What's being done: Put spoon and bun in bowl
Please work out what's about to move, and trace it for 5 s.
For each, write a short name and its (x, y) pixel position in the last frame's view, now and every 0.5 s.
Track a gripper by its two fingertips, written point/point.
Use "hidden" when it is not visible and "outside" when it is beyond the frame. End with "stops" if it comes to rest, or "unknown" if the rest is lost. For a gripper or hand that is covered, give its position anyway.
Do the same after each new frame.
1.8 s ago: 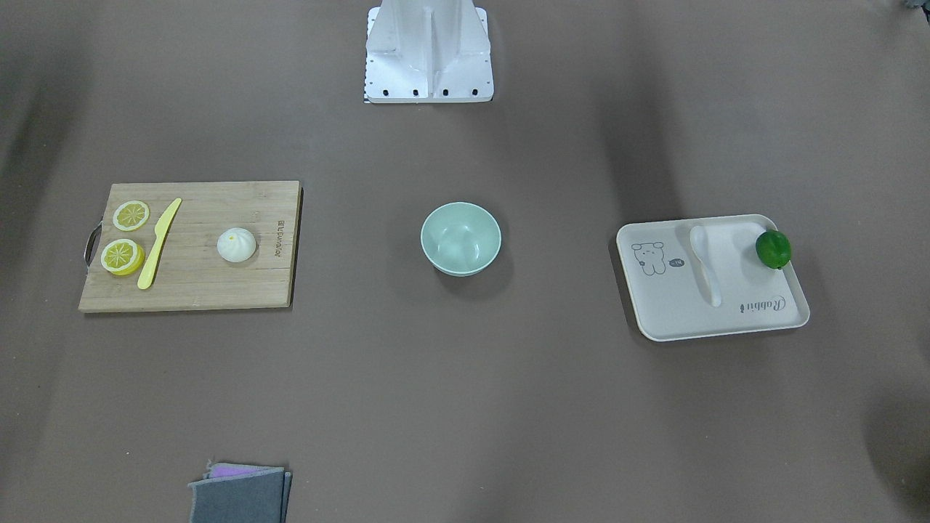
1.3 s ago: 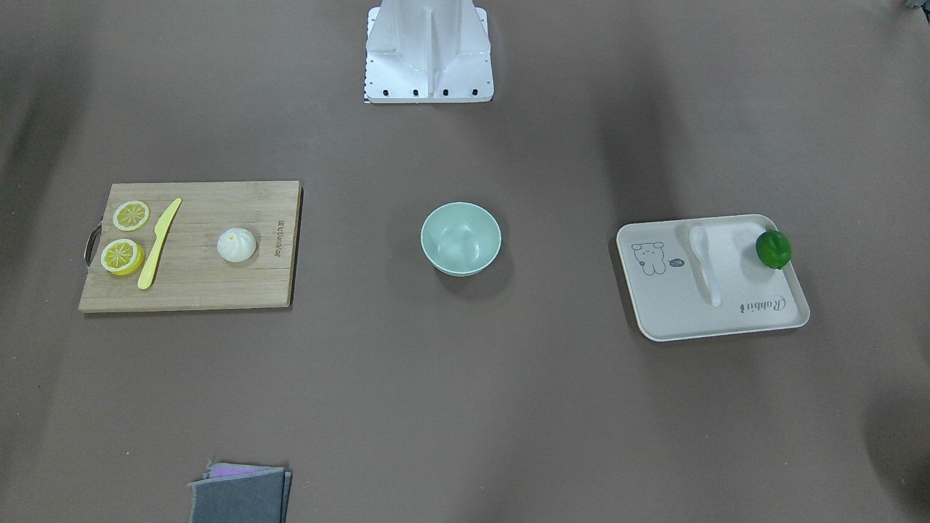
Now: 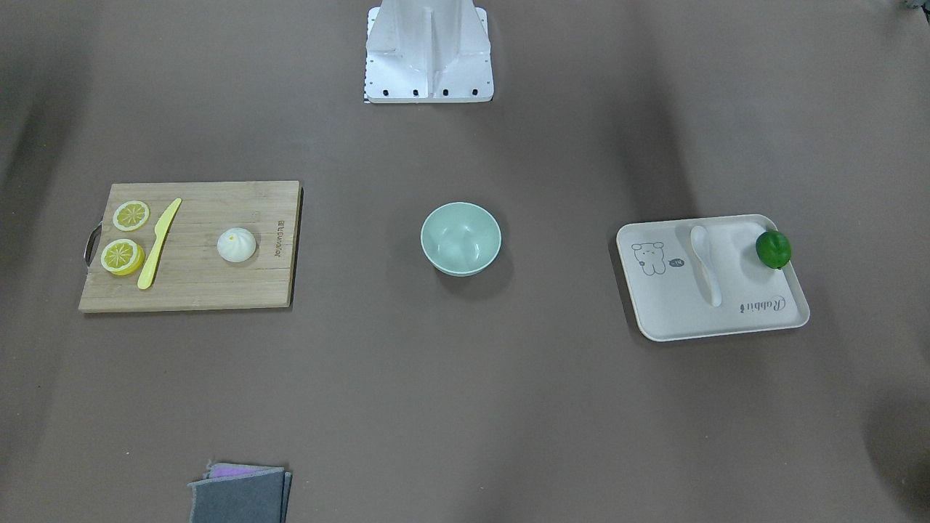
white spoon: (705, 263) (705, 263) (705, 263) (705, 263) (705, 263) (705, 263) (705, 263) (705, 263) (705, 263) (702, 263) (605, 265)
robot's left gripper: outside outside outside outside outside/(891, 211) (812, 254)/(762, 252) (738, 269)/(693, 270) (729, 282)/(691, 282) (713, 284)/(701, 284) (701, 284)/(693, 284) (620, 290)/(611, 291)
robot's right gripper: outside outside outside outside outside (30, 241)/outside (122, 250)/(66, 268) (147, 254)/(91, 272) (152, 254)/(96, 272) (163, 255)/(107, 272) (198, 259)/(143, 274)

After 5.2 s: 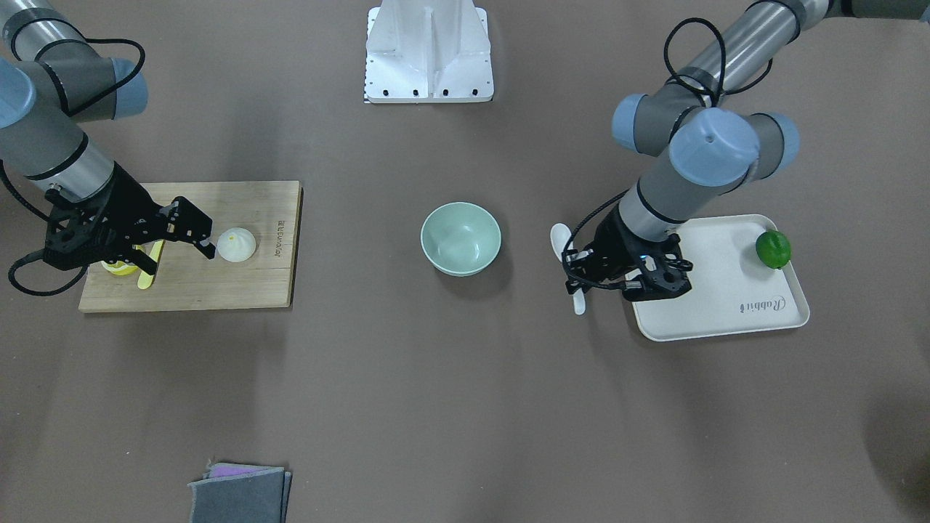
white spoon: (568, 266) (534, 263) (500, 260) (471, 257) (467, 256) stops
white bun: (235, 244) (235, 244) (235, 244) (237, 244) (244, 243) (251, 243) (330, 229) (445, 208) (460, 230) stops
robot's left gripper: (581, 289)/(573, 289) (510, 285)/(501, 285) (487, 278)/(478, 279) (489, 271)/(453, 271) (496, 267)/(446, 267) (500, 267)/(450, 267) (651, 270)/(603, 269) (816, 265)/(770, 262) (851, 257)/(805, 255) (858, 258)/(812, 257) (887, 241)/(836, 230)
robot's right gripper: (210, 257)/(155, 272) (236, 249)/(185, 264) (246, 244)/(197, 259) (247, 242)/(201, 255) (245, 244)/(220, 252) (248, 245)/(242, 247) (330, 238)/(325, 240) (445, 210)/(441, 211) (465, 227)/(458, 228) (450, 210)/(407, 218) (307, 231)/(247, 241)

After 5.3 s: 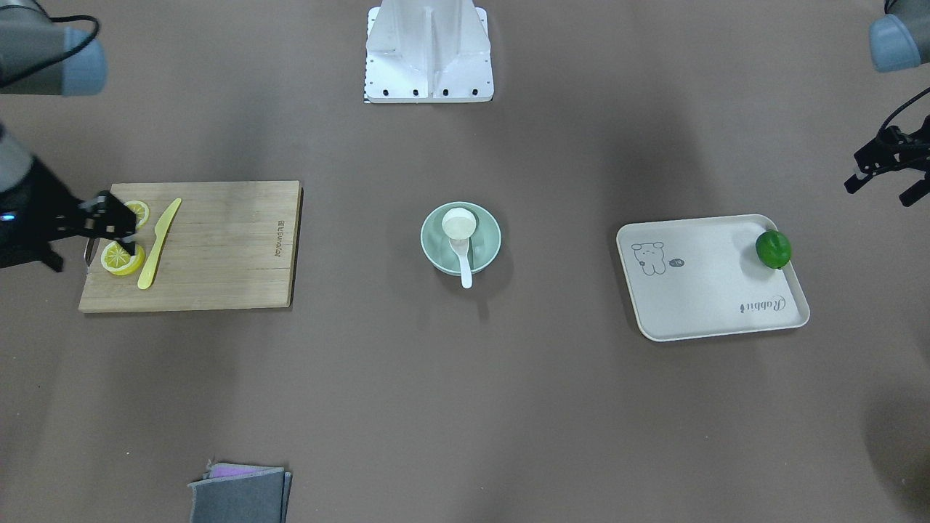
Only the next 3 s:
robot's left gripper: (900, 205)/(849, 193) (928, 177)/(880, 163) outside/(890, 172) outside/(920, 179) outside stops
robot's right gripper: (135, 252)/(67, 267) outside outside outside outside outside outside

